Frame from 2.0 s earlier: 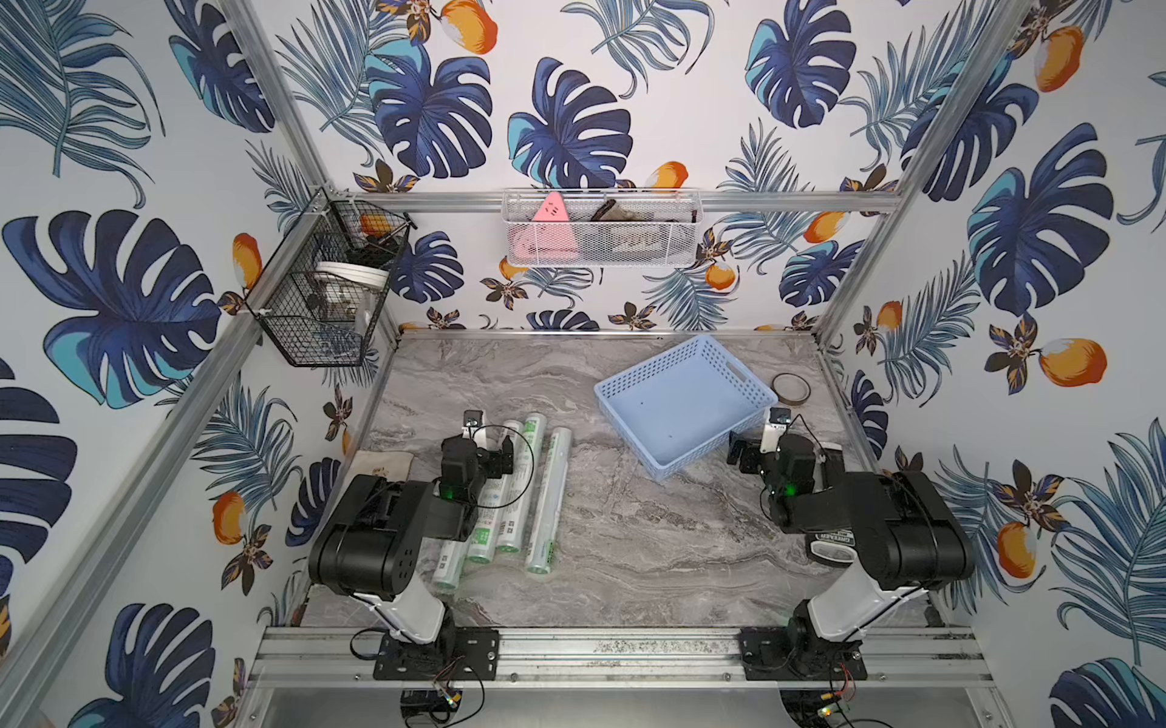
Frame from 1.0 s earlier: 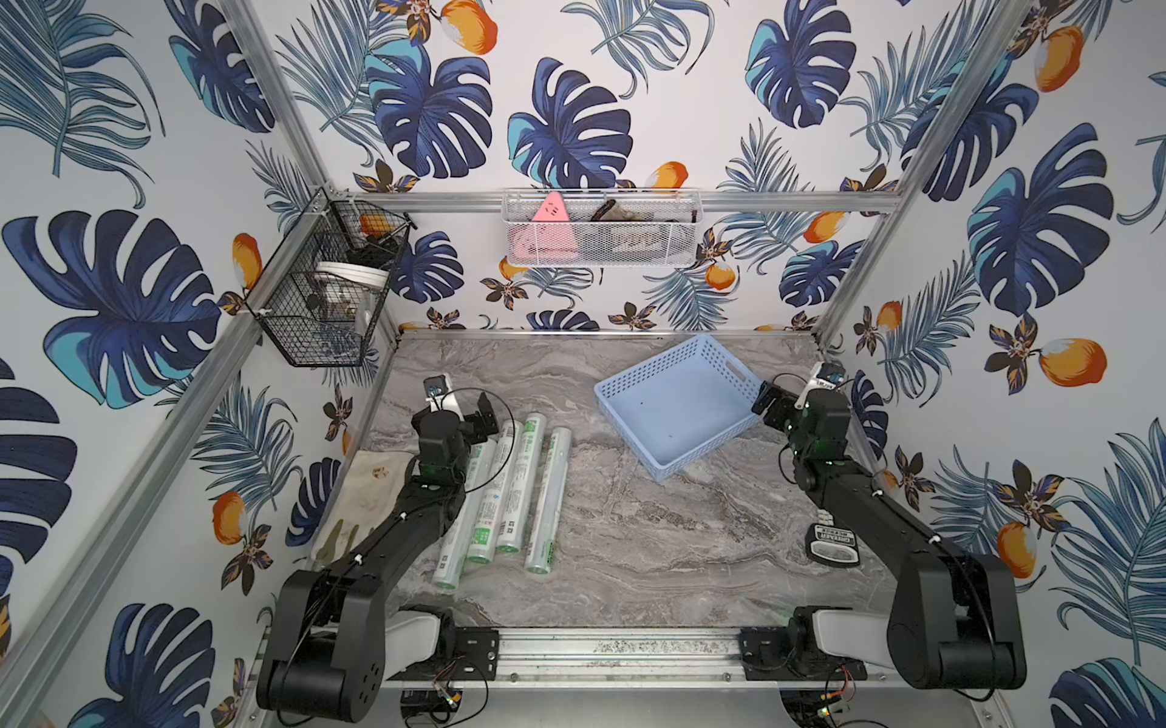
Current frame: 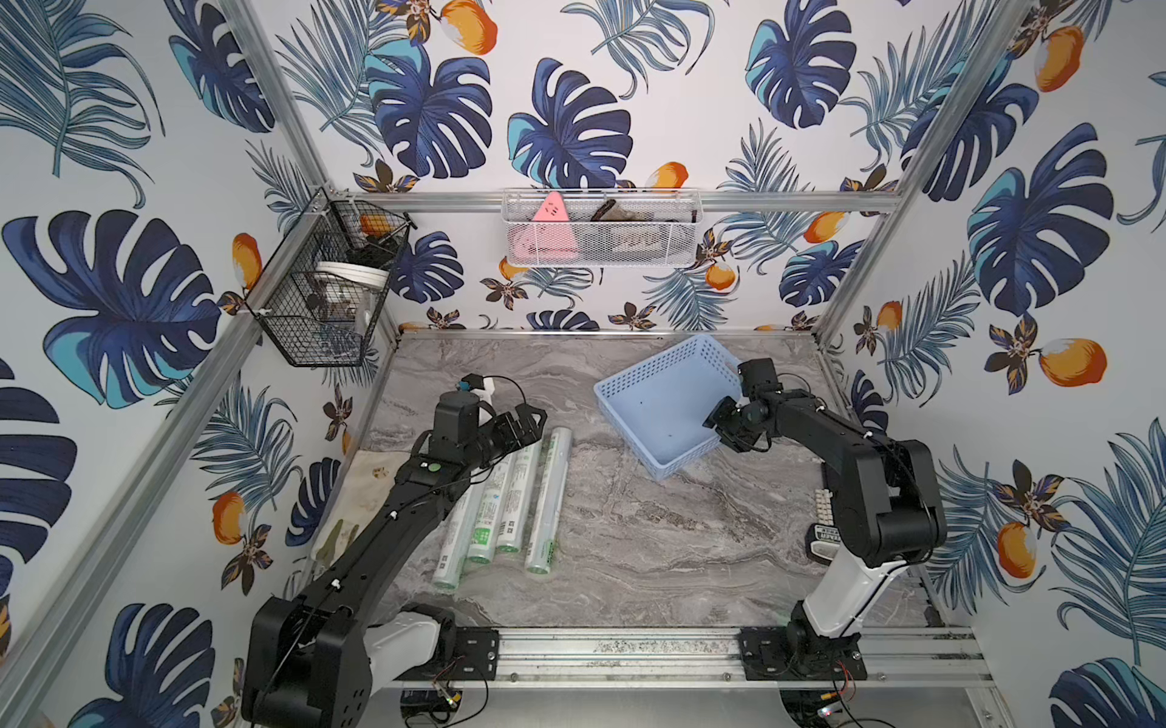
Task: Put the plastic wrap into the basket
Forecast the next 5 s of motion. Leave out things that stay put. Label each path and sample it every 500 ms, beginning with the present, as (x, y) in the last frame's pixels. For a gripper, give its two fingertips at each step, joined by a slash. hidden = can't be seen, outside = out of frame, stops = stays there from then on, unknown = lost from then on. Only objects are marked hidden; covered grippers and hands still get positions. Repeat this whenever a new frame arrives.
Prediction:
blue plastic basket: (685, 404) (687, 419) (684, 445) (661, 456) stops
robot's left gripper: (511, 430)/(545, 415) (517, 441)/(553, 428) (582, 419)/(619, 415) (573, 442)/(611, 439) (582, 463)/(618, 459) (553, 460)/(588, 457) (521, 468)/(553, 466) (532, 482)/(563, 481) (537, 491)/(567, 492) (543, 497)/(567, 500) (543, 476)/(567, 477)
robot's right gripper: (704, 424)/(720, 439) (729, 448)/(739, 454) (731, 457)/(739, 461) (704, 462)/(708, 462) (696, 453)/(703, 454) (701, 426)/(724, 433) (629, 433)/(648, 437) (611, 441)/(635, 444) (621, 443)/(645, 447) (627, 447)/(652, 450) (659, 428)/(681, 438)

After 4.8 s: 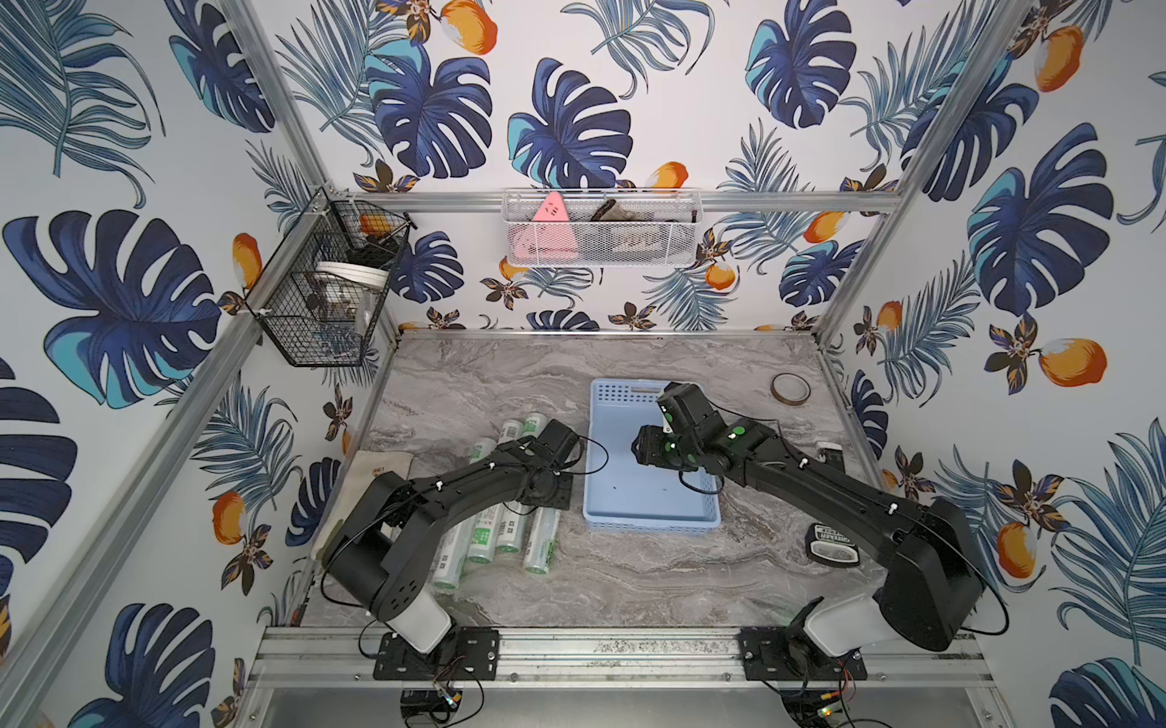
plastic wrap roll: (548, 499) (595, 480) (642, 461) (674, 454) (682, 464) (689, 471) stops
robot's left gripper: (544, 495)/(566, 498) (571, 444)/(594, 443) (649, 432)/(669, 427) (665, 451)/(685, 445) (672, 468)/(692, 461) (685, 473)/(704, 467) (682, 477)/(707, 469) (678, 468)/(704, 462) (642, 444)/(673, 446) (587, 434)/(621, 437) (541, 443)/(575, 443)
robot's right gripper: (633, 447)/(659, 451) (684, 406)/(702, 421) (703, 412)/(720, 428) (707, 426)/(724, 444) (697, 438)/(714, 456) (694, 441)/(710, 459) (696, 440)/(711, 458) (704, 431)/(722, 449) (701, 396)/(713, 415) (688, 382)/(691, 405) (648, 390)/(658, 410)

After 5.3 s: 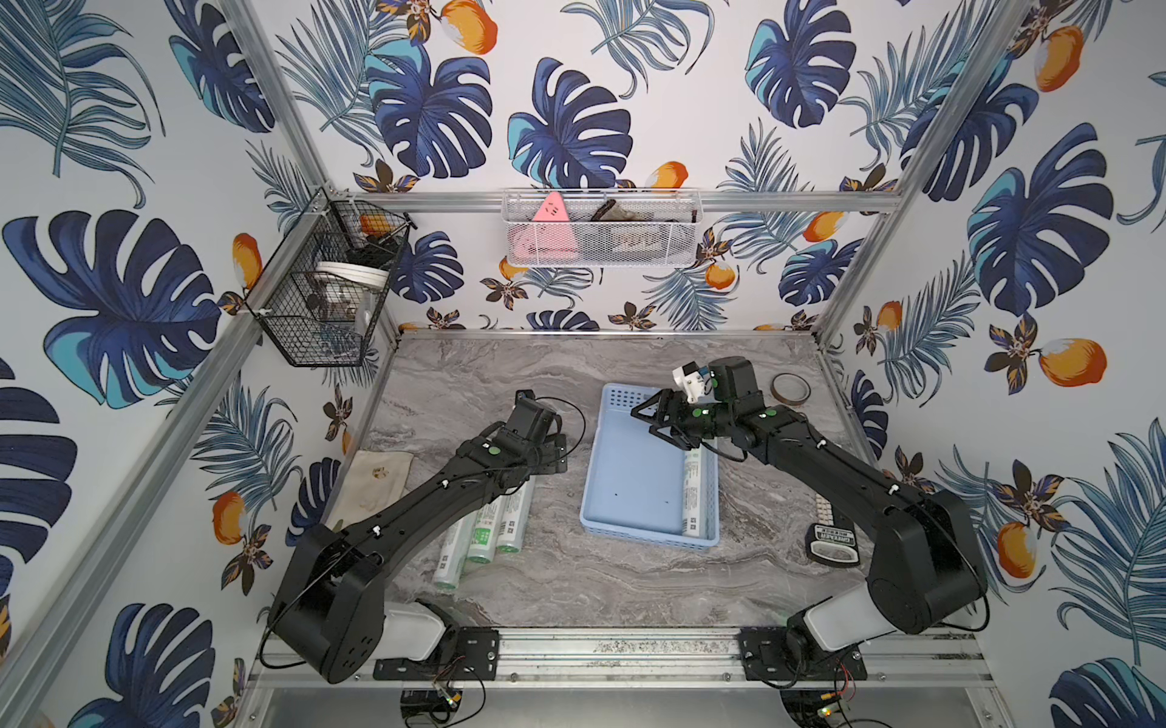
plastic wrap roll: (521, 482) (521, 482) (521, 482) (527, 482) (536, 482) (543, 478) (573, 441) (637, 447) (655, 455) (657, 461) (660, 470)
robot's left gripper: (518, 452)/(560, 450) (509, 466)/(548, 460) (512, 470)/(542, 465) (514, 477)/(542, 473) (525, 482)/(549, 480) (534, 476)/(558, 475) (566, 438)/(592, 439) (643, 445)/(668, 448) (651, 456)/(675, 456) (652, 463)/(675, 462) (657, 472)/(679, 469)
robot's right gripper: (631, 413)/(649, 430) (626, 425)/(648, 438) (625, 432)/(650, 444) (624, 434)/(649, 446) (624, 436)/(650, 448) (634, 435)/(661, 446) (664, 429)/(694, 442) (713, 420)/(739, 441) (700, 432)/(724, 453) stops

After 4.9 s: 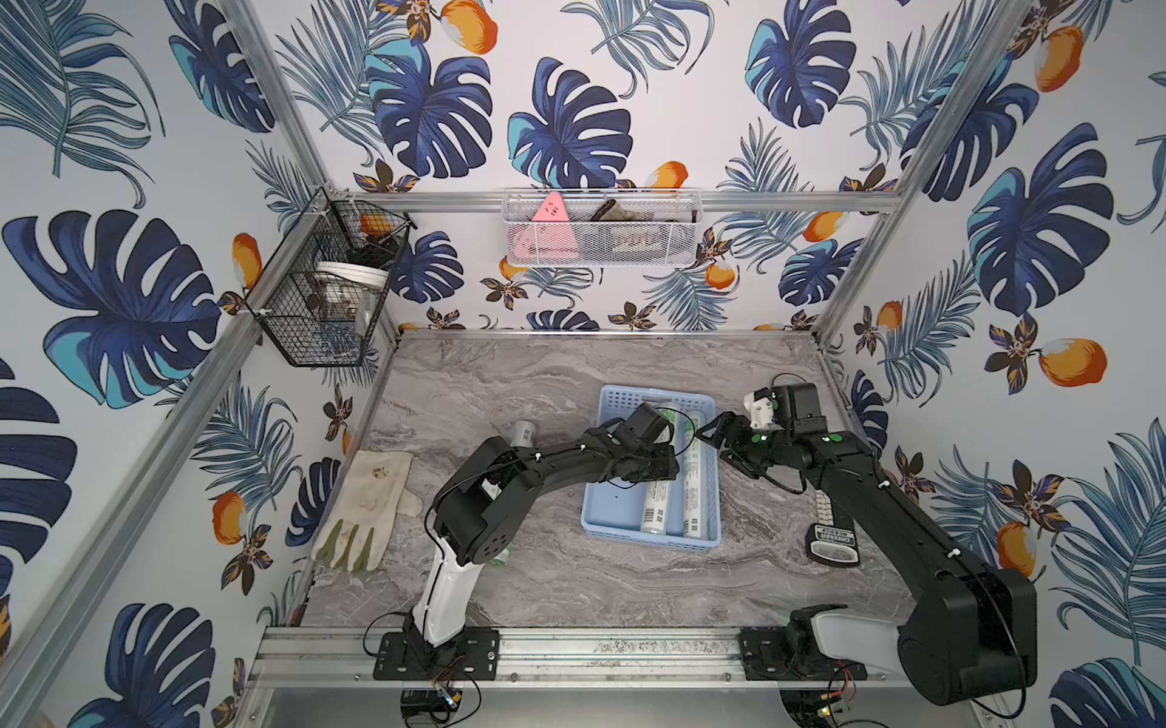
robot's left gripper: (656, 471)/(679, 469) (658, 475)/(680, 472) (663, 475)/(684, 471) (662, 476)/(687, 470) (660, 474)/(687, 469) (631, 447)/(662, 448) (532, 450)/(565, 446) (496, 476)/(526, 466) (497, 487)/(527, 477) (506, 490)/(533, 482) (517, 487)/(539, 481)
robot's right gripper: (697, 434)/(720, 455) (704, 442)/(731, 463) (704, 450)/(732, 470) (704, 452)/(731, 473) (704, 452)/(731, 472) (695, 432)/(719, 451) (627, 437)/(652, 447) (586, 449)/(614, 454) stops

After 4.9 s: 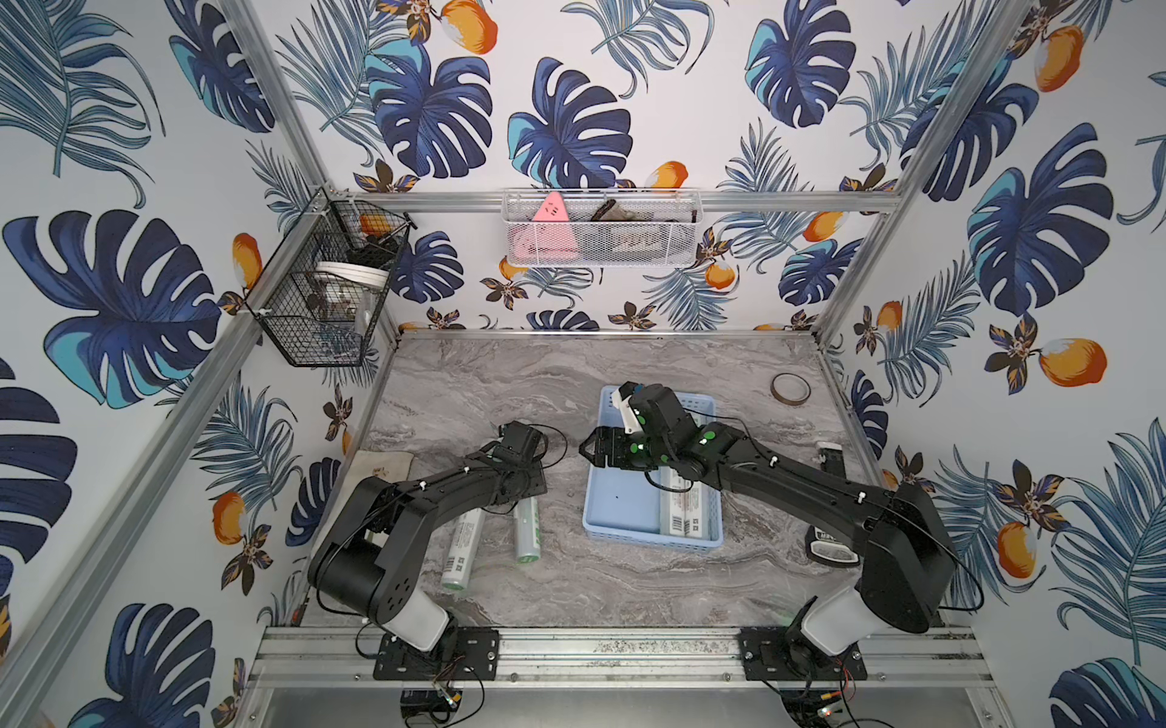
plastic wrap roll: (525, 491) (528, 488) (556, 448) (609, 450) (634, 458) (640, 465) (642, 468) stops
robot's left gripper: (515, 488)/(539, 482) (520, 483)/(543, 477) (551, 443)/(574, 439) (619, 444)/(642, 444) (631, 452)/(654, 450) (636, 456)/(658, 454) (638, 467)/(659, 463) stops
robot's right gripper: (580, 450)/(610, 453) (589, 449)/(621, 453) (624, 441)/(657, 447) (673, 430)/(705, 444) (675, 438)/(707, 454) (669, 446)/(703, 462) stops

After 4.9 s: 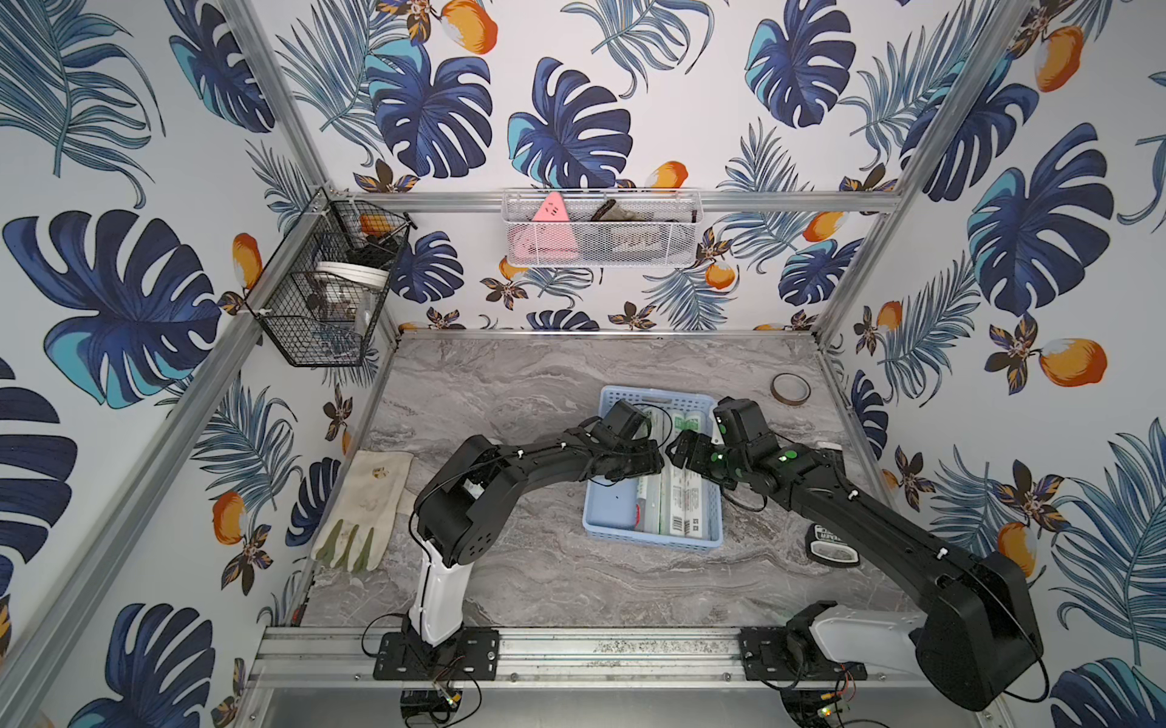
plastic wrap roll: (472, 513) (472, 513) (472, 513) (472, 513) (472, 513) (472, 513) (485, 512) (498, 511) (507, 509) (512, 494) (541, 468)
robot's left gripper: (637, 469)/(664, 464) (629, 462)/(657, 458) (558, 443)/(593, 439) (462, 462)/(508, 443) (447, 492)/(488, 468) (459, 501)/(495, 476) (469, 507)/(499, 487) (486, 501)/(510, 488) (491, 500)/(513, 490) (498, 481)/(520, 472) (529, 445)/(551, 438)
robot's right gripper: (668, 450)/(701, 465) (668, 448)/(702, 464) (630, 446)/(659, 457) (575, 461)/(606, 462) (551, 473)/(582, 470) (552, 476)/(584, 474) (551, 476)/(584, 474) (555, 478)/(589, 475) (567, 474)/(603, 471) (581, 467)/(619, 466) (595, 459)/(633, 458)

